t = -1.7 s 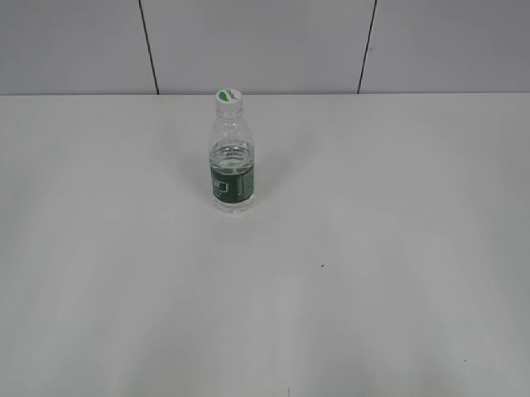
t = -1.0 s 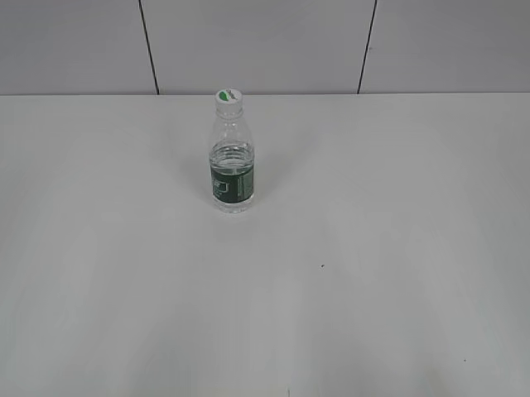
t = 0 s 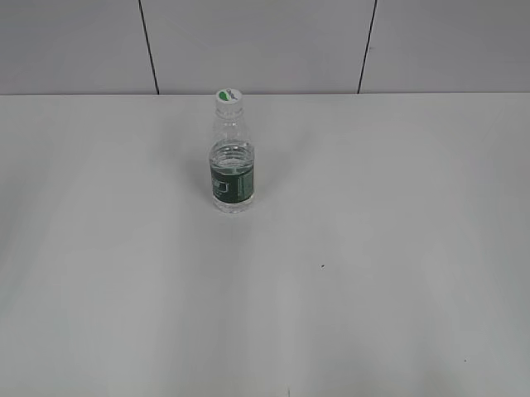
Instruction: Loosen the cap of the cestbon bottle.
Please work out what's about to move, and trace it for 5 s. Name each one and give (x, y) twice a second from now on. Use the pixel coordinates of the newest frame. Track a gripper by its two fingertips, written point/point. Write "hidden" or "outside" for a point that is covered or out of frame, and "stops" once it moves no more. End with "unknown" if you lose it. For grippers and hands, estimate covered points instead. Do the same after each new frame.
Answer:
clear water bottle with green label: (232, 157) (232, 157) (232, 157) (232, 157) (232, 157) (232, 157) (232, 157) (232, 157) (232, 157) (234, 158) (251, 172)
white and green bottle cap: (229, 100) (229, 100) (229, 100) (229, 100) (229, 100) (229, 100) (229, 100) (229, 100) (229, 100) (231, 100) (254, 113)
robot's left gripper: outside outside/(22, 43) (97, 107)/(130, 120) (149, 170)/(173, 188) (199, 165)/(225, 188) (221, 160)/(246, 179) (245, 146)/(270, 166) (241, 147)/(267, 165) (239, 156)/(264, 172) (244, 158)/(261, 169) (256, 162)/(272, 178)

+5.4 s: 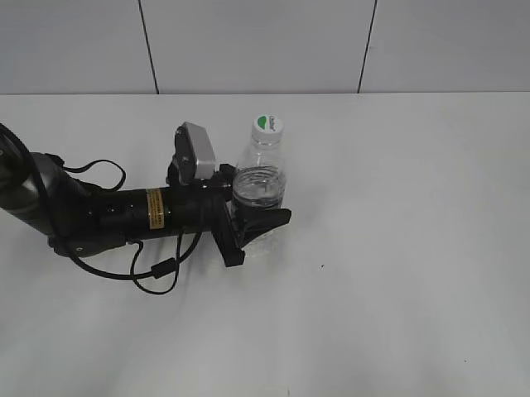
clear water bottle with green label: (260, 187) (267, 193) stops
robot's left gripper: (278, 188)/(288, 210) (288, 198)/(300, 219) stops
robot's right gripper: outside outside outside outside outside outside (507, 78)/outside (319, 76)/(366, 70) (248, 122)/(292, 112) (247, 139)/(290, 129) (255, 138)/(284, 130)

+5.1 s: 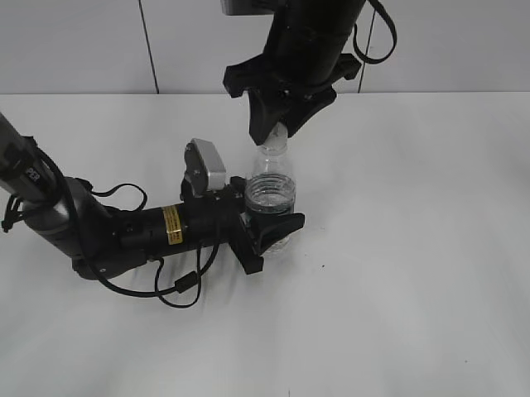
white and green bottle cap: (272, 135) (272, 135) (272, 135) (272, 134) (273, 134) (271, 121) (290, 83) (385, 99) (423, 172) (416, 225) (415, 233)
robot's right gripper: (258, 137)/(282, 131) (262, 137)/(282, 130) (266, 140)/(276, 125) (272, 143)/(270, 123) (279, 143)/(267, 123) (283, 128)/(267, 109) (275, 84)/(282, 66) (377, 93)/(394, 87) (407, 174)/(427, 172) (401, 233)/(419, 230) (402, 238)/(420, 234)

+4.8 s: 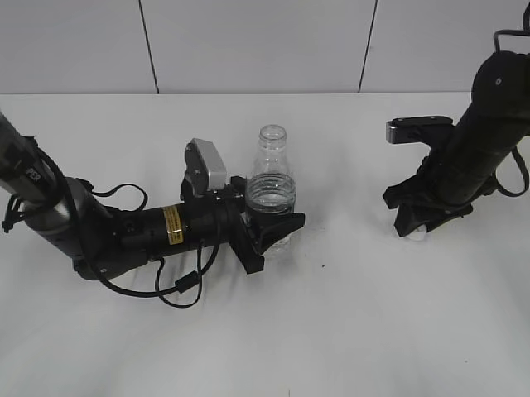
robot's left gripper: (288, 196)/(301, 216) (288, 196)/(301, 216) (287, 196)/(301, 217) (284, 189)/(302, 215) (288, 147)/(308, 170) (290, 85)/(312, 101) (214, 42)/(249, 44) (30, 98)/(75, 94) outside/(22, 139) outside/(32, 135) outside
robot's right gripper: (402, 232)/(420, 228) (401, 239)/(422, 234) (393, 240)/(427, 232) (392, 241)/(427, 234) (393, 245)/(428, 237) (396, 232)/(432, 224) (416, 176)/(456, 167) (458, 169)/(504, 158) (489, 155)/outside outside outside

